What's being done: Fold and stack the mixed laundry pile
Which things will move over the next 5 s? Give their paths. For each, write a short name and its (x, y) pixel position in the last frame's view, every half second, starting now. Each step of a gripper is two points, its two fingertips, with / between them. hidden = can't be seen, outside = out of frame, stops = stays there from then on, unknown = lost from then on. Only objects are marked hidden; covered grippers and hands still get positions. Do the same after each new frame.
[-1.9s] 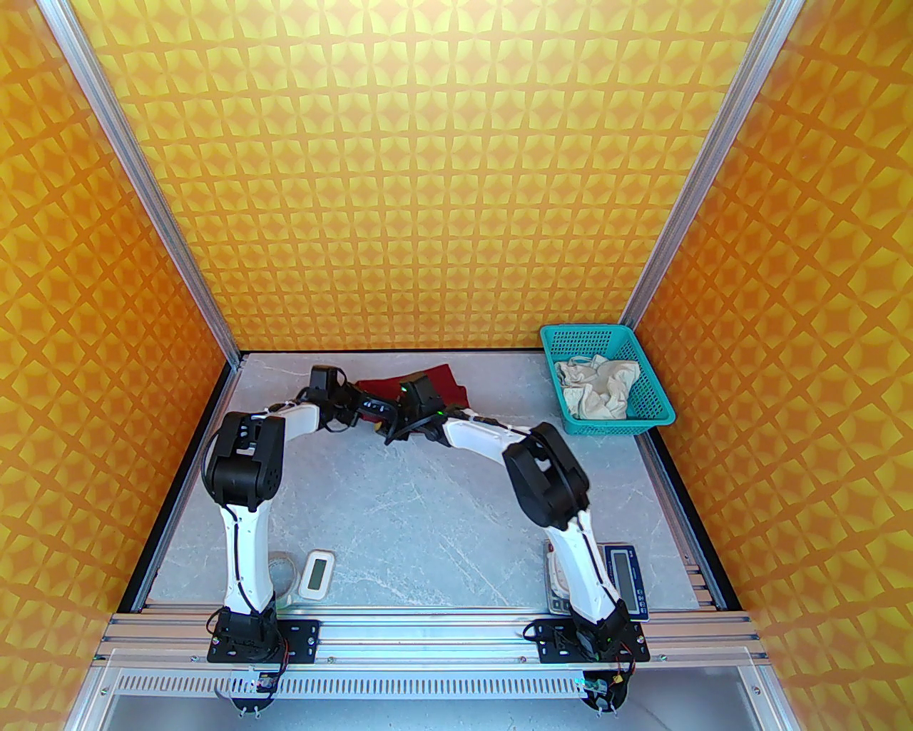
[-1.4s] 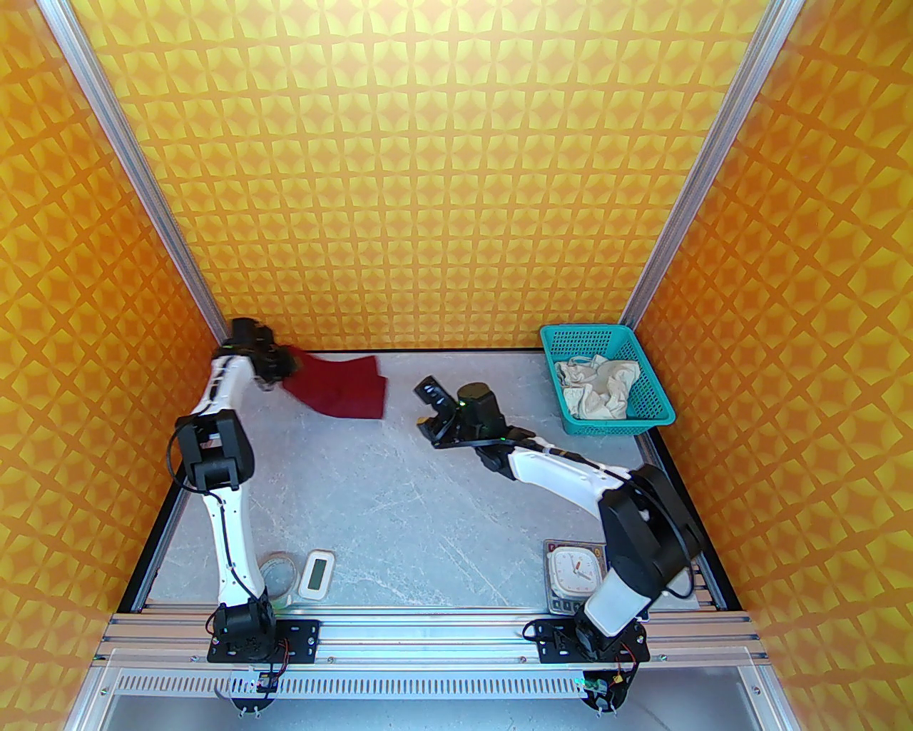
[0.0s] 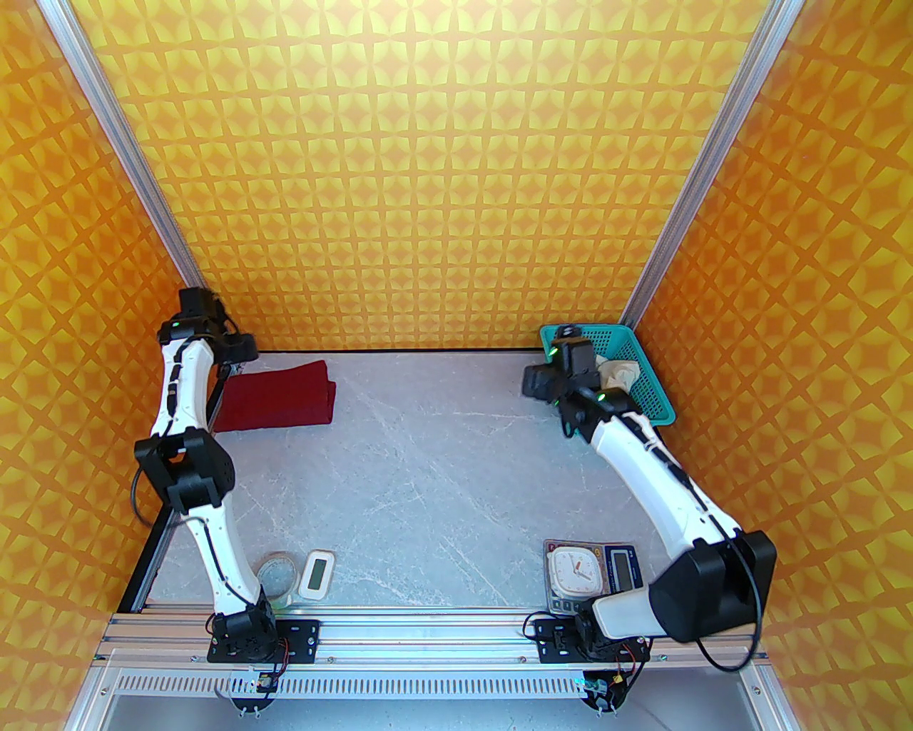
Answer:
folded dark red garment: (278, 398) (278, 398) (278, 398) (278, 398) (271, 398) (255, 395) stops
beige drawstring shorts: (598, 387) (598, 387) (598, 387) (598, 387) (598, 387) (598, 388) (599, 388) (598, 388) (596, 388) (590, 383) (557, 370)
left gripper: (254, 347)/(251, 360) (348, 385)/(346, 396) (383, 419)/(382, 426) (381, 415)/(379, 421) (350, 403)/(347, 408) (324, 396)/(322, 402) (334, 391)/(332, 397) (365, 389)/(364, 395) (369, 392)/(368, 398) stops
right gripper: (525, 378)/(525, 393) (546, 358)/(546, 372) (558, 349)/(559, 365) (570, 366)/(569, 382) (569, 375)/(566, 390) (571, 380)/(568, 392) (576, 377)/(573, 388) (571, 383)/(569, 392) (583, 376)/(581, 383) (593, 361)/(591, 367) (568, 342)/(567, 348)

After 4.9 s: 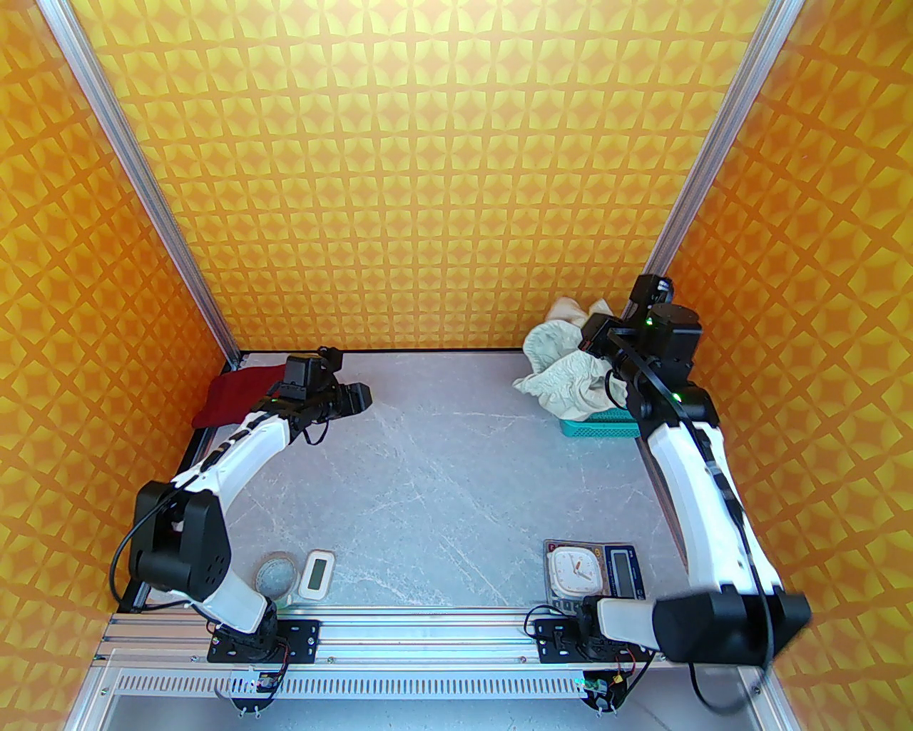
beige drawstring shorts: (575, 363) (484, 398) (459, 454) (459, 460) (459, 460) (459, 459) (458, 452) (443, 425) (433, 424) (435, 470) (437, 473)
left gripper: (371, 397)/(369, 404) (368, 394)/(367, 401) (382, 414)/(381, 423) (410, 442)/(407, 455) (443, 480)/(435, 496) (430, 472)/(423, 484) (423, 427)/(421, 434) (416, 387)/(414, 393) (410, 407)/(408, 413) (407, 517)/(404, 523) (403, 530)/(400, 535)
right gripper: (583, 338)/(582, 344) (508, 355)/(508, 363) (474, 397)/(474, 408) (493, 408)/(493, 423) (492, 468)/(493, 485) (458, 491)/(459, 507) (479, 473)/(480, 488) (494, 426)/(494, 440) (485, 396)/(485, 411) (441, 405)/(442, 421) (401, 433)/(406, 445)

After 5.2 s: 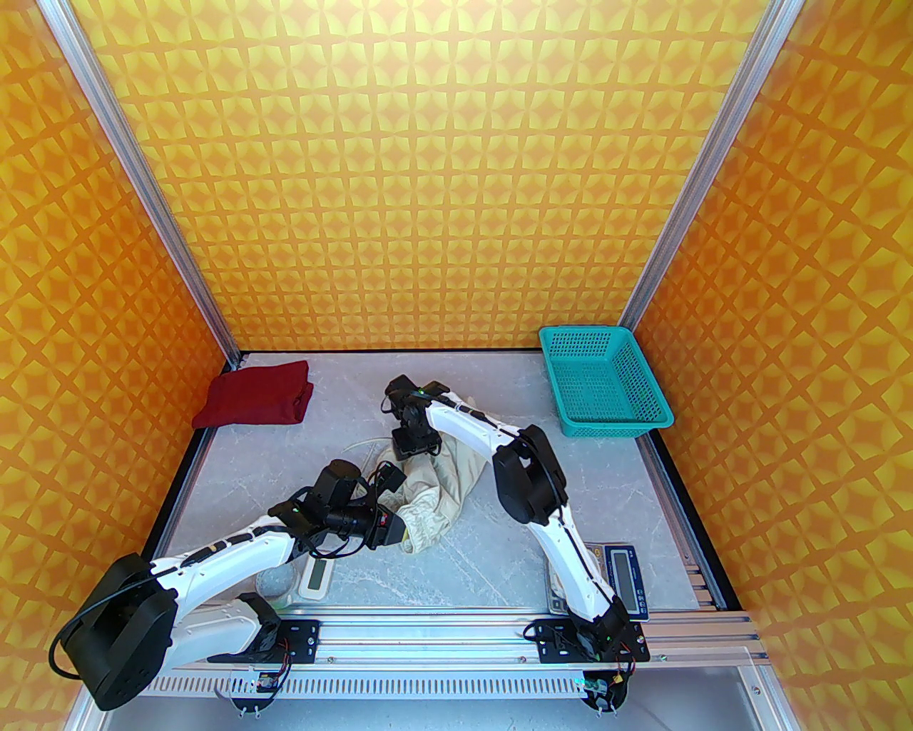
beige drawstring shorts: (437, 474) (439, 424) (440, 456) (442, 480) (444, 488) (443, 483) (452, 462) (472, 431) (445, 296) (419, 397) (404, 458)
left gripper: (404, 530)/(401, 535) (379, 440)/(378, 445) (375, 452)/(374, 458) (378, 474)/(376, 480) (388, 504)/(387, 510) (385, 496)/(384, 502) (373, 452)/(372, 458) (385, 368)/(384, 374) (359, 283)/(358, 288) (376, 411)/(385, 427) (373, 485)/(381, 501)
right gripper: (395, 448)/(401, 458) (438, 363)/(439, 368) (472, 416)/(473, 422) (495, 455)/(504, 470) (501, 473)/(524, 504) (506, 461)/(515, 477) (541, 409)/(542, 416) (542, 346)/(544, 351) (542, 258)/(544, 264) (537, 394)/(546, 408) (497, 470)/(506, 485)

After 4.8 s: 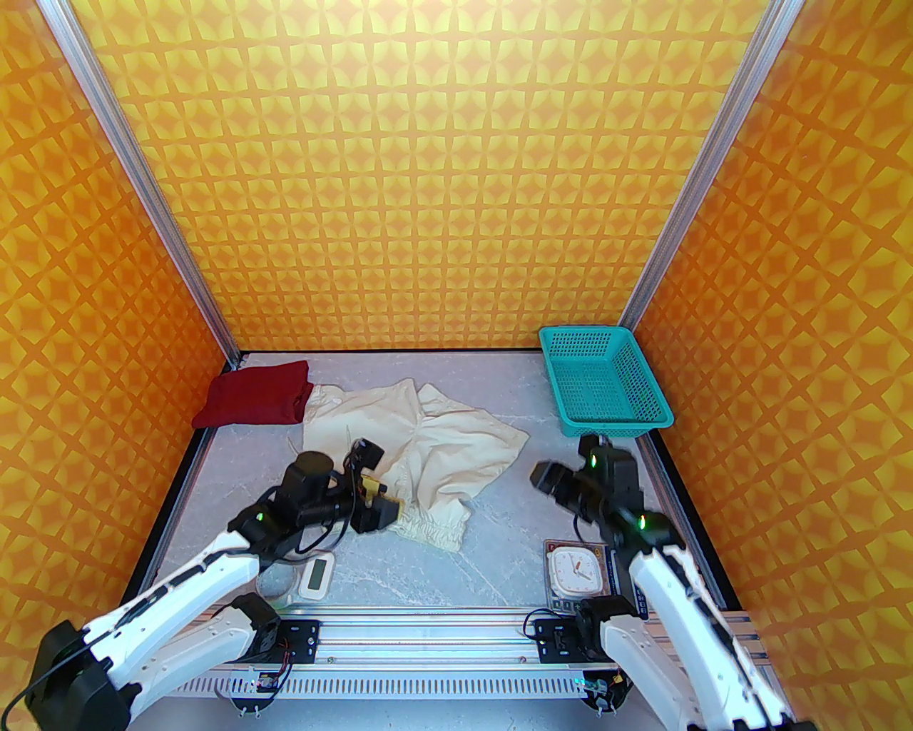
beige drawstring shorts: (404, 458) (404, 458) (425, 447) (431, 453) (437, 458) (442, 464) (442, 464) (442, 464) (439, 461) stops
left gripper: (387, 488)/(401, 510) (354, 481)/(351, 488) (362, 431)/(358, 437) (367, 424)/(363, 430) (371, 417)/(368, 423) (375, 410)/(372, 416) (375, 400)/(372, 405) (385, 421)/(382, 427) (384, 408)/(381, 414) stops
right gripper: (534, 475)/(548, 494) (442, 461)/(444, 471) (452, 494)/(455, 501) (422, 510)/(426, 517) (391, 526)/(396, 534) (361, 543)/(367, 550) (429, 470)/(432, 478) (492, 473)/(494, 480) (481, 488)/(482, 495) (474, 451)/(475, 459) (466, 406)/(467, 413)

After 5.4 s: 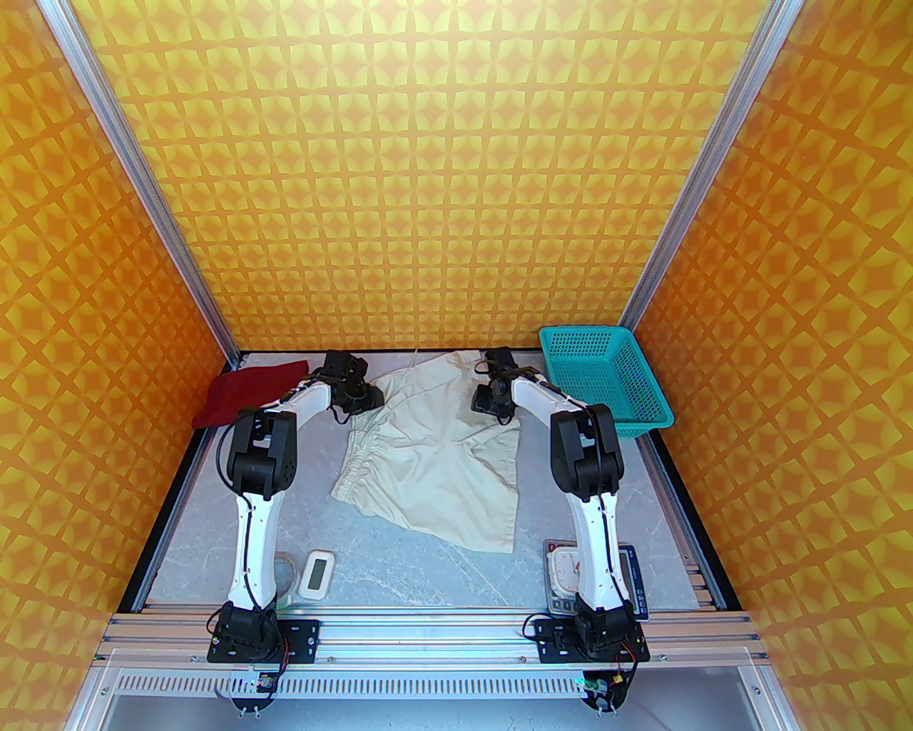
beige drawstring shorts: (434, 451) (433, 451) (432, 451) (432, 451) (432, 451) (432, 449) (432, 445) (432, 437) (431, 429) (430, 436) (426, 467)
left gripper: (382, 398)/(379, 404) (364, 419)/(362, 428) (352, 459)/(344, 477) (349, 475)/(332, 499) (350, 481)/(335, 500) (345, 485)/(341, 491) (342, 470)/(340, 476) (342, 452)/(340, 458) (342, 434)/(340, 439) (342, 436)/(339, 444) (341, 469)/(336, 484)
right gripper: (474, 401)/(475, 408) (487, 438)/(494, 449) (498, 496)/(519, 518) (495, 531)/(522, 556) (490, 537)/(513, 559) (493, 535)/(505, 546) (506, 510)/(509, 516) (504, 461)/(506, 467) (502, 412)/(504, 418) (506, 411)/(510, 418) (518, 480)/(530, 494)

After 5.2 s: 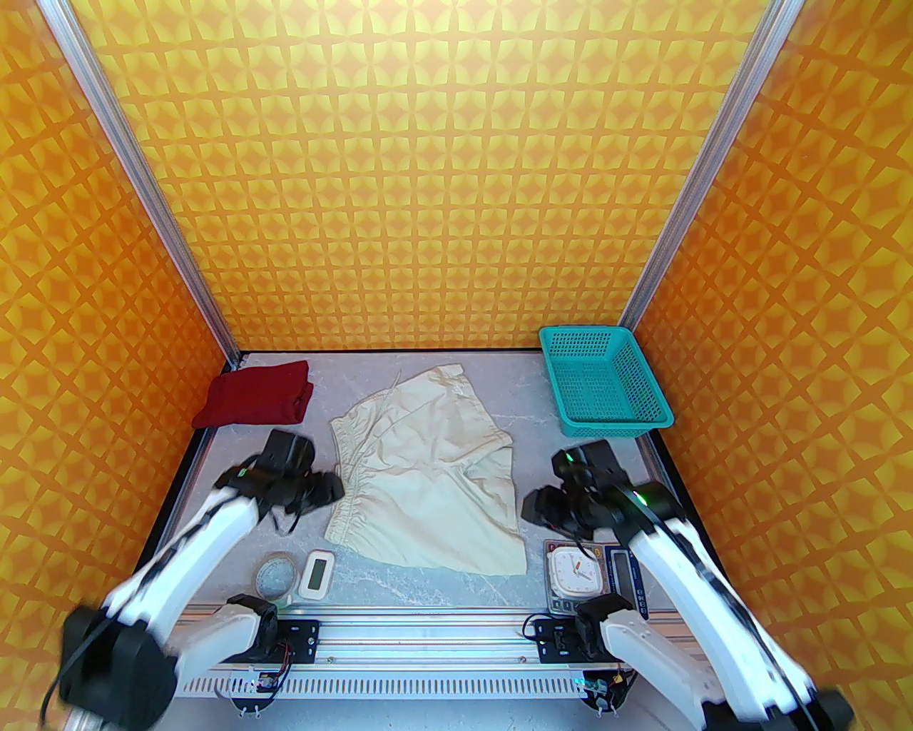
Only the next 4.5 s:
left gripper: (341, 483)/(335, 500) (359, 442)/(355, 451) (360, 418)/(357, 424) (352, 410)/(349, 416) (347, 408)/(345, 414) (343, 406)/(340, 412) (347, 405)/(344, 411) (357, 404)/(354, 410) (356, 432)/(351, 442) (348, 480)/(340, 495)
right gripper: (524, 508)/(538, 524) (499, 468)/(505, 477) (496, 453)/(499, 460) (502, 449)/(503, 456) (496, 437)/(498, 444) (491, 425)/(493, 432) (488, 422)/(489, 429) (486, 427)/(487, 434) (485, 458)/(489, 467) (485, 507)/(494, 518)

